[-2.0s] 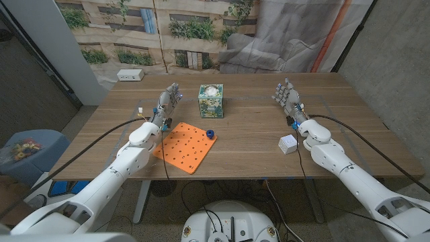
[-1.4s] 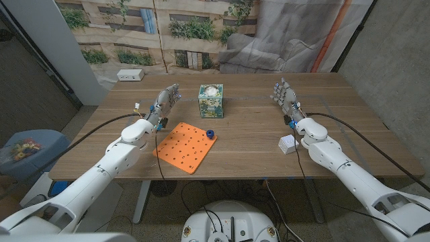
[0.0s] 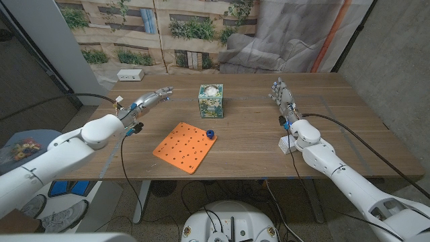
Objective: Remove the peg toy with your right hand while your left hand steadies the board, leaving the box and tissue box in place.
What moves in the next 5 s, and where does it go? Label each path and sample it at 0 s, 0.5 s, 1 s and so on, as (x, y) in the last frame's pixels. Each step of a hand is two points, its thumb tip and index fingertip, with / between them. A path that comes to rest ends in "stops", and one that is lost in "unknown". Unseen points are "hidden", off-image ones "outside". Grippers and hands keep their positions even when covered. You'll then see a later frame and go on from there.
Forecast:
left robot hand: (169, 99)/(173, 87) (173, 106)/(177, 94) (178, 112)/(181, 101) (181, 123)/(184, 111) (182, 136)/(186, 123) (184, 149)/(189, 135) (184, 157)/(189, 143) (184, 161)/(189, 147) stops
right robot hand: (269, 95)/(274, 83) (269, 96)/(275, 84) (270, 96)/(275, 85) (270, 97)/(276, 86) (271, 98)/(276, 86) (271, 98)/(276, 87) (272, 99)/(276, 88) (271, 98)/(275, 87) (268, 98)/(272, 86) (264, 97)/(266, 85) (259, 97)/(258, 87)

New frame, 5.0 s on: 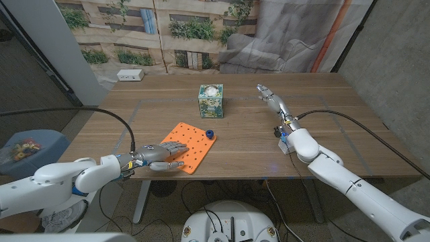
right robot hand: (259, 97)/(257, 87) (247, 93)/(250, 86) (239, 96)/(243, 87) (232, 103)/(235, 89) (226, 111)/(227, 92) (226, 116)/(224, 97) (225, 121)/(222, 102) (222, 125)/(220, 105) (218, 129)/(217, 109) (215, 133)/(215, 112) (214, 136)/(212, 117)

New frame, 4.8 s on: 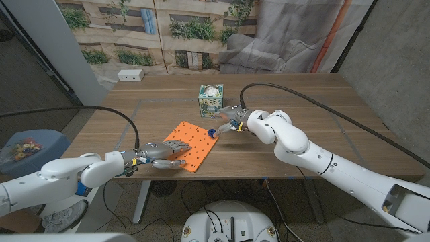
right robot hand: (214, 135)/(214, 114) (214, 137)/(210, 120) (214, 138)/(211, 122) (214, 138)/(211, 125) (214, 138)/(211, 128) (214, 137)/(212, 128) stops

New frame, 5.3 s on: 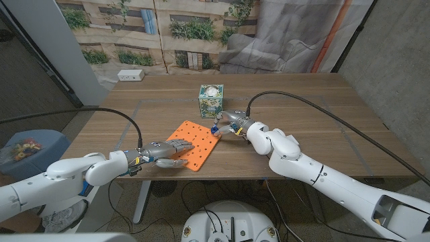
blue peg toy: (214, 131) (215, 130) (216, 129) (216, 127) (215, 126) (215, 125) (215, 124) (216, 123) (217, 121) (218, 119) (221, 116)
right robot hand: (215, 134)/(215, 126) (216, 132)/(216, 125) (216, 132)/(216, 124) (215, 131)/(216, 122) (215, 129)/(216, 121) (215, 128)/(216, 120) (215, 126)/(216, 119) (216, 125)/(217, 117) (216, 124)/(217, 116) (218, 122)/(218, 114) (221, 119)/(222, 111)

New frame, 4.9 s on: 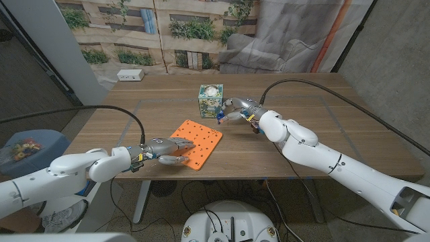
blue peg toy: (220, 117) (225, 114) (231, 111) (238, 108) (246, 104) (255, 101) (261, 100) (267, 100) (273, 99) (276, 102) (278, 105)
left robot hand: (189, 158)/(196, 145) (189, 152)/(196, 140) (190, 144)/(197, 133) (190, 135)/(194, 123) (189, 126)/(190, 113) (188, 116)/(186, 104) (186, 108)/(182, 97) (183, 99)/(179, 91) (180, 92)/(175, 85) (177, 89)/(173, 84) (175, 88)/(172, 85)
right robot hand: (220, 120)/(221, 112) (224, 117)/(226, 108) (230, 114)/(232, 105) (237, 111)/(239, 103) (246, 107)/(248, 99) (255, 103)/(257, 96) (261, 102)/(263, 95) (267, 102)/(269, 94) (273, 101)/(274, 94) (276, 104)/(277, 97) (276, 106)/(278, 99)

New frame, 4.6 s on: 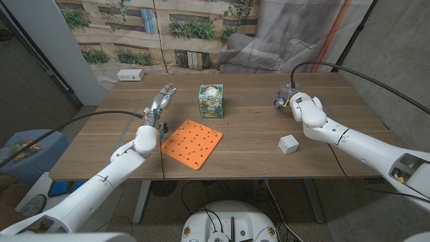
blue peg toy: (277, 103) (278, 105) (279, 108) (279, 108) (279, 109) (279, 110) (278, 110) (278, 112) (280, 114) (284, 116) (288, 118)
right robot hand: (276, 104)/(278, 97) (276, 106)/(278, 100) (277, 108)/(278, 102) (275, 109)/(277, 102) (274, 109)/(276, 100) (273, 106)/(276, 95) (271, 102)/(276, 89) (269, 96)/(277, 84) (269, 86)/(279, 80) (279, 81)/(284, 77) (288, 83)/(287, 75)

